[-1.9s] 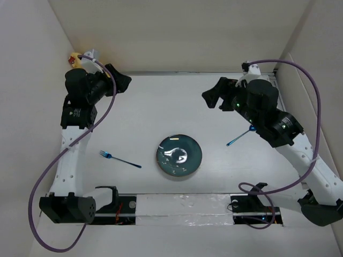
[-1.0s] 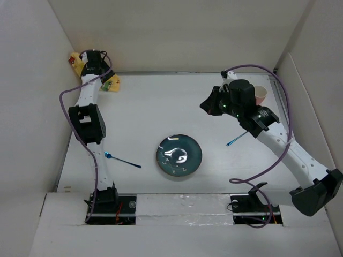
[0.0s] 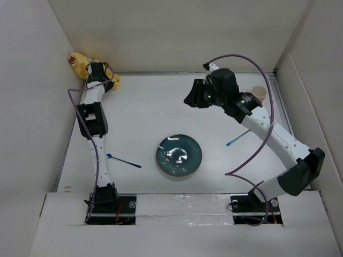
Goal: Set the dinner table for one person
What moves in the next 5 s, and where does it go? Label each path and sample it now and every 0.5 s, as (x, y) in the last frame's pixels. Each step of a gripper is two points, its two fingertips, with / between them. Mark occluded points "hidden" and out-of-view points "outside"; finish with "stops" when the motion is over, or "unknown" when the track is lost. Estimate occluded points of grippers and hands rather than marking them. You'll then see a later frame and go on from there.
yellow vehicle-print placemat: (95, 73) (148, 52) (168, 73) (170, 94) (171, 96) (171, 96) (171, 96) (172, 97) (174, 98) (167, 98) (168, 97)
robot's left gripper: (111, 87)/(112, 87) (127, 36)/(129, 35) (135, 42)/(136, 42) (129, 89)/(133, 86) (183, 98)/(192, 100) (194, 104)/(200, 106) (193, 110)/(195, 111) (190, 106)/(191, 106) (159, 87)/(161, 87) (130, 97)/(132, 96) (126, 92)/(128, 92)
robot's right gripper: (184, 101)/(189, 101) (180, 99)/(186, 99) (186, 90)/(200, 91) (196, 107)/(196, 107) (209, 108)/(213, 111) (224, 110)/(226, 113) (224, 112)/(227, 115) (212, 108)/(218, 113) (201, 114)/(209, 117) (203, 113)/(210, 116) (207, 112)/(207, 112)

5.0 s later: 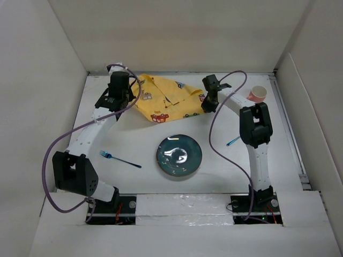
yellow vehicle-print placemat: (168, 99) (170, 77) (172, 75) (175, 64) (178, 76) (178, 105) (177, 110) (176, 113) stops
robot's left gripper: (126, 93)/(128, 93) (105, 36)/(107, 35) (104, 38)/(106, 38) (110, 36)/(112, 35) (121, 106)/(122, 105) (127, 122)/(128, 121) (124, 135)/(125, 134) (122, 139)/(124, 139) (116, 131)/(122, 126) (134, 115)/(137, 114) (135, 115)/(140, 113)
robot's right gripper: (206, 112)/(206, 112) (226, 71)/(226, 71) (241, 42)/(241, 42) (243, 32)/(243, 32) (227, 104)/(227, 104) (226, 126)/(226, 126) (228, 131)/(228, 131) (229, 138)/(229, 138) (221, 130)/(231, 136) (196, 156)/(206, 158) (193, 157)/(193, 157)

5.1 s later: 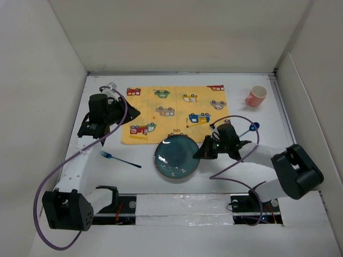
dark teal plate: (177, 157) (173, 114) (174, 105) (175, 109) stops
pink mug: (257, 96) (257, 96) (257, 96) (257, 96) (257, 96) (257, 96) (257, 96) (256, 96) (252, 94) (229, 88) (217, 88)
robot's left gripper: (134, 114)/(139, 112) (130, 95)/(136, 93) (132, 100)/(137, 98) (131, 101)/(137, 100) stops
robot's right gripper: (194, 157)/(194, 157) (190, 115)/(190, 115) (188, 107)/(188, 107) (189, 111)/(189, 111) (189, 113)/(195, 118) (223, 94)/(223, 94) (267, 85)/(272, 91) (264, 95)/(266, 97) (261, 98)/(261, 98) (233, 71)/(233, 71) (227, 88)/(227, 88)

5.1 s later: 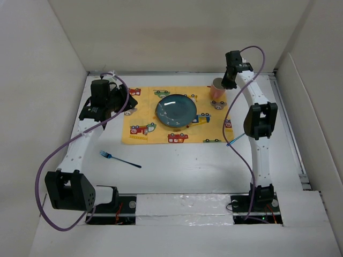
blue metal spoon: (244, 134) (244, 134) (244, 134) (244, 134) (243, 134) (230, 95) (207, 109) (205, 113) stops
robot's left gripper: (130, 104)/(136, 102) (131, 104)/(137, 102) (141, 112)/(142, 112) (142, 121)/(146, 119) (141, 120)/(145, 118) (141, 120)/(145, 119) (150, 104)/(157, 104) (148, 110)/(155, 109) (145, 111)/(151, 109) (125, 130)/(126, 129) (111, 160)/(115, 153)
robot's right gripper: (226, 88)/(226, 88) (222, 80)/(228, 83) (248, 120)/(248, 120) (243, 132)/(247, 136) (246, 132)/(246, 132) (241, 91)/(241, 91) (203, 107)/(203, 107) (205, 107)/(205, 107) (203, 110)/(206, 110) (204, 106)/(205, 106) (198, 123)/(198, 123)

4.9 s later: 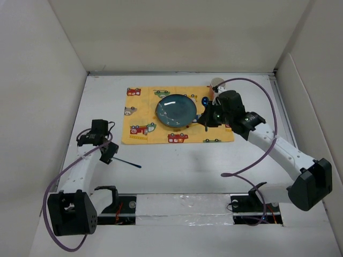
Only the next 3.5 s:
blue metal fork: (120, 160) (120, 160) (121, 160) (123, 130) (141, 114) (146, 115) stops
robot's left gripper: (111, 159)/(115, 153) (112, 162)/(117, 156) (117, 158)/(118, 157) (123, 107)/(124, 106) (141, 108)/(143, 108) (145, 108)/(147, 108) (145, 112)/(147, 112) (140, 103)/(150, 102)
robot's right gripper: (197, 121)/(197, 121) (194, 125)/(194, 125) (196, 120)/(196, 120) (199, 120)/(199, 120) (209, 117)/(209, 117) (214, 120)/(214, 120) (216, 120)/(216, 120) (215, 103)/(218, 104)

